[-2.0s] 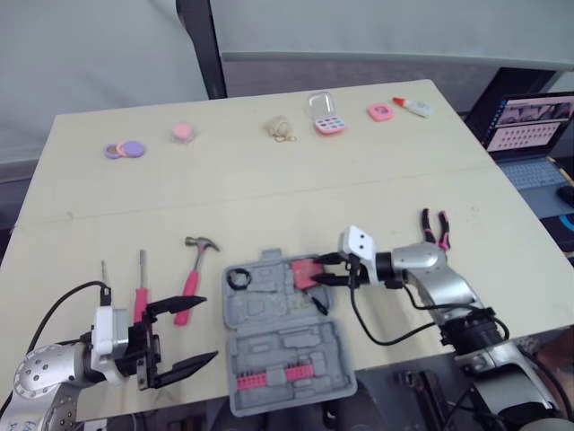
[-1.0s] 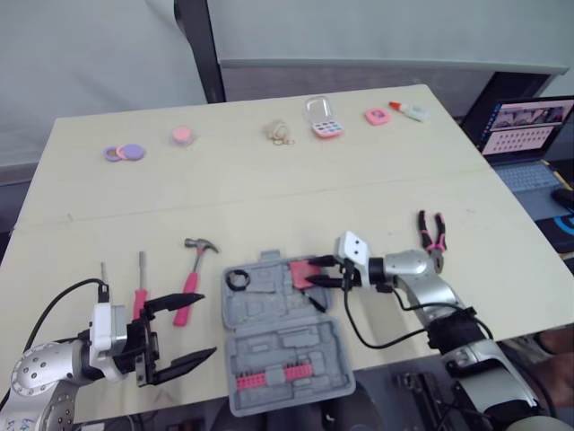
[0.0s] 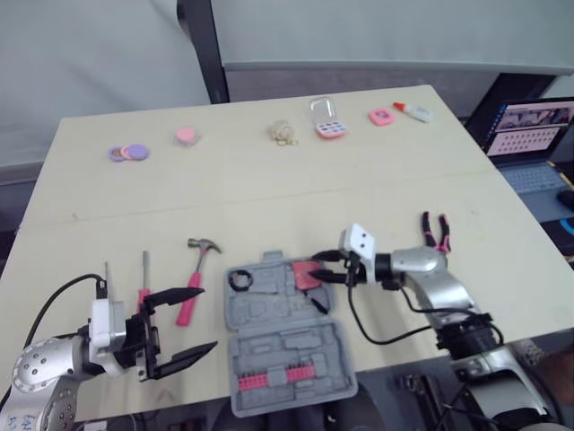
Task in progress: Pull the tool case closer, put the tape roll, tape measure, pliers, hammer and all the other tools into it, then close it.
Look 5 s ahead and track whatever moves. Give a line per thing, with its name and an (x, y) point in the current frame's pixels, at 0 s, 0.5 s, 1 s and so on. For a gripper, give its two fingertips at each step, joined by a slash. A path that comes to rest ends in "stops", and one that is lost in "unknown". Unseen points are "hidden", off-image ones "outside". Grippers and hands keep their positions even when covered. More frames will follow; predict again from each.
pink and black pliers: (438, 241) (443, 245) (448, 249) (446, 248) (444, 246) (444, 246) (441, 244) (439, 244) (434, 241) (426, 243) (356, 268)
clear tester screwdriver: (109, 292) (115, 289) (121, 286) (119, 287) (116, 288) stops
left gripper: (205, 290)/(218, 342) (189, 309)/(206, 357) (174, 328)/(195, 372) (197, 305)/(215, 356) (230, 282)/(244, 338) (233, 285)/(248, 339) (232, 285)/(248, 339) (231, 285)/(249, 338) (233, 286)/(250, 339) (221, 286)/(237, 338) (189, 307)/(203, 363)
right gripper: (311, 258)/(308, 274) (359, 301)/(351, 316) (407, 344)/(395, 358) (422, 316)/(416, 326) (446, 275)/(442, 280) (453, 264)/(438, 266) (450, 262)/(432, 264) (446, 262)/(435, 263) (440, 260)/(432, 261) (439, 261)/(431, 265) (383, 275)/(379, 282)

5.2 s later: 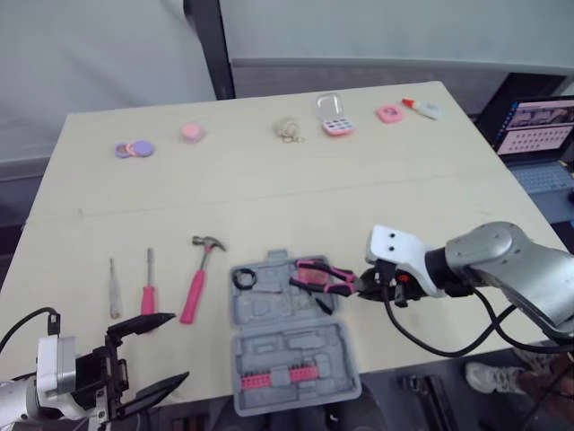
grey tool case: (291, 333) (291, 333) (289, 333) (285, 334) (281, 333) stops
pink and black pliers: (328, 278) (297, 300) (275, 304) (264, 305) (259, 305) stops
black tape roll: (244, 278) (243, 278) (241, 279) (235, 280) (231, 280) stops
clear tester screwdriver: (114, 290) (112, 291) (109, 293) stops
left gripper: (176, 315)/(189, 373) (166, 333)/(182, 388) (168, 337)/(187, 390) (170, 336)/(190, 389) (165, 332)/(187, 383) (164, 332)/(187, 382) (165, 332)/(188, 381) (169, 330)/(192, 381) (170, 327)/(193, 376) (174, 321)/(196, 372) (174, 320)/(196, 370)
right gripper: (361, 281)/(358, 288) (325, 293)/(325, 301) (302, 296)/(303, 303) (291, 297)/(292, 304) (286, 297)/(287, 304) (285, 297)/(286, 304) (284, 298)/(285, 305) (283, 297)/(283, 309) (277, 295)/(279, 304) (263, 304)/(261, 311) (265, 302)/(264, 308)

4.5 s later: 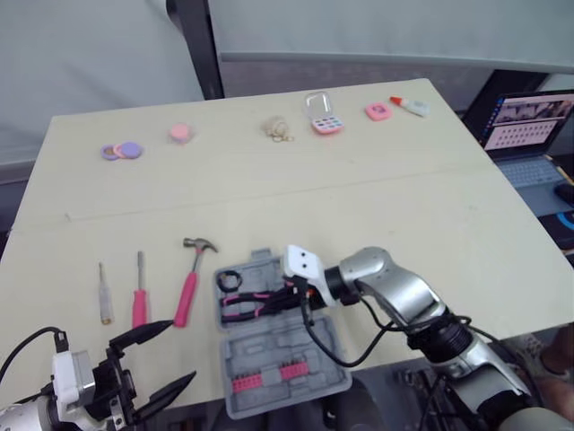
grey tool case: (279, 334) (279, 334) (279, 334) (278, 337) (279, 340) stops
pink and black pliers: (258, 305) (259, 306) (260, 307) (258, 310) (259, 314) stops
black tape roll: (229, 281) (230, 281) (231, 282) (229, 285) (230, 289) (234, 290) (236, 290) (234, 288) stops
left gripper: (174, 321)/(196, 372) (174, 320)/(196, 370) (175, 319)/(196, 369) (176, 319)/(198, 368) (178, 319)/(200, 368) (181, 319)/(204, 367) (186, 318)/(208, 366) stops
right gripper: (263, 304)/(261, 311) (265, 302)/(264, 308) (266, 301)/(266, 306) (263, 303)/(263, 308) (262, 306)/(262, 311) (265, 307)/(265, 312) (267, 308)/(267, 312) (265, 314)/(265, 318) (264, 317)/(264, 322) (266, 313)/(266, 317) (267, 310)/(267, 315)

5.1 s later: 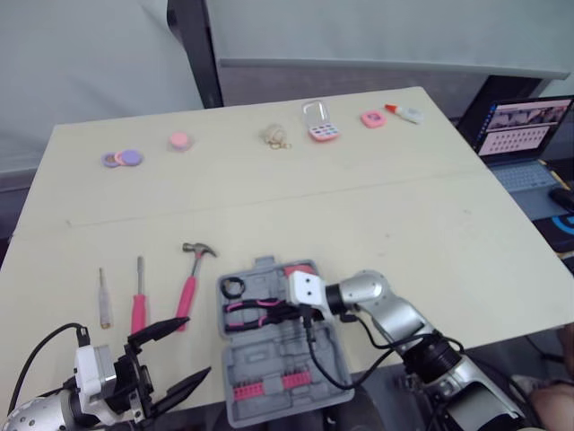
grey tool case: (283, 341) (283, 341) (286, 341) (289, 339) (291, 337) (292, 337) (291, 338) (298, 334) (301, 327) (300, 322) (297, 322)
pink and black pliers: (262, 314) (263, 314) (265, 313) (269, 311) (273, 310) (274, 309) (273, 310) (280, 307) (283, 301) (283, 296) (279, 296)
pink tape measure: (300, 277) (300, 277) (303, 277) (308, 277) (311, 277) (312, 277) (311, 277) (317, 276) (320, 270) (319, 267) (317, 266)
black tape roll: (232, 287) (234, 287) (235, 287) (240, 284) (244, 283) (245, 282) (243, 283) (250, 279) (253, 275) (254, 270) (250, 270)
clear tester screwdriver: (103, 299) (105, 299) (107, 296) (112, 291) (116, 288) stops
left gripper: (190, 319)/(212, 367) (192, 318)/(213, 367) (192, 314)/(213, 359) (188, 326)/(206, 368) (189, 338)/(201, 368) (201, 341)/(202, 344) (228, 340)/(230, 344) (237, 341)/(239, 345) (240, 335)/(242, 339) (239, 327)/(240, 330) (230, 316)/(231, 319)
right gripper: (267, 311)/(267, 315) (268, 312)/(268, 316) (280, 294)/(280, 298) (343, 322)/(343, 326) (392, 344)/(392, 347) (391, 331)/(391, 334) (366, 320)/(366, 322) (343, 316)/(343, 320) (341, 310)/(341, 313) (340, 306)/(340, 309) (337, 306)/(337, 309)

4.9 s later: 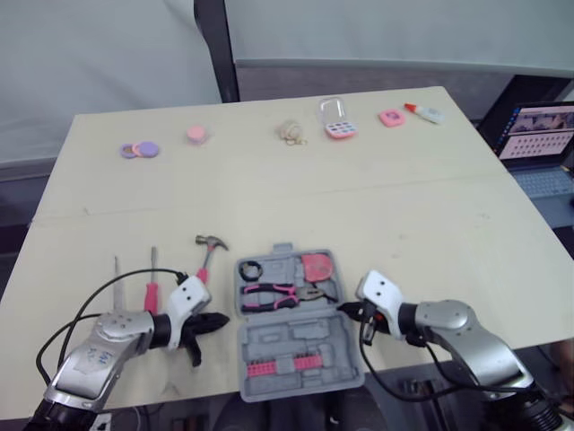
grey tool case: (297, 322) (296, 319) (295, 315) (298, 306) (298, 300) (299, 294) stops
pink and black pliers: (279, 296) (279, 293) (280, 290) (282, 283) (284, 276) (286, 271) stops
pink tape measure: (317, 267) (316, 264) (317, 261) (317, 253) (319, 249) stops
black tape roll: (250, 270) (251, 267) (252, 264) (252, 259) (255, 253) (258, 248) stops
left gripper: (228, 317)/(230, 320) (238, 314)/(239, 317) (247, 311)/(248, 313) (249, 304)/(250, 306) (251, 296)/(252, 298) (253, 290)/(253, 293) (253, 288)/(254, 291) (250, 289)/(251, 292) (227, 285)/(227, 288) (178, 291)/(179, 295) (160, 334)/(167, 342)
right gripper: (337, 307)/(337, 310) (337, 304)/(337, 307) (337, 301)/(337, 304) (337, 290)/(337, 293) (338, 286)/(338, 288) (339, 282)/(339, 284) (339, 280)/(339, 283) (341, 281)/(341, 284) (357, 288)/(357, 290) (380, 306)/(380, 309) (387, 325)/(385, 337)

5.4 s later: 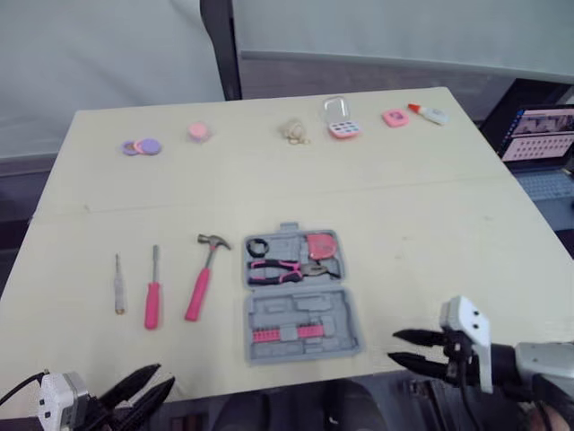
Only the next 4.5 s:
left gripper: (161, 365)/(175, 378) (141, 342)/(158, 348) (122, 320)/(140, 318) (102, 298)/(123, 288) (107, 294)/(128, 286) (111, 293)/(132, 287) (113, 291)/(134, 286) (118, 288)/(132, 286) (121, 287)/(128, 287) (130, 276)/(135, 277)
right gripper: (393, 334)/(387, 355) (388, 313)/(380, 342) (383, 292)/(373, 330) (378, 270)/(366, 318) (379, 270)/(366, 316) (380, 268)/(366, 314) (380, 267)/(365, 313) (380, 267)/(365, 313) (381, 267)/(365, 313) (387, 267)/(372, 313)

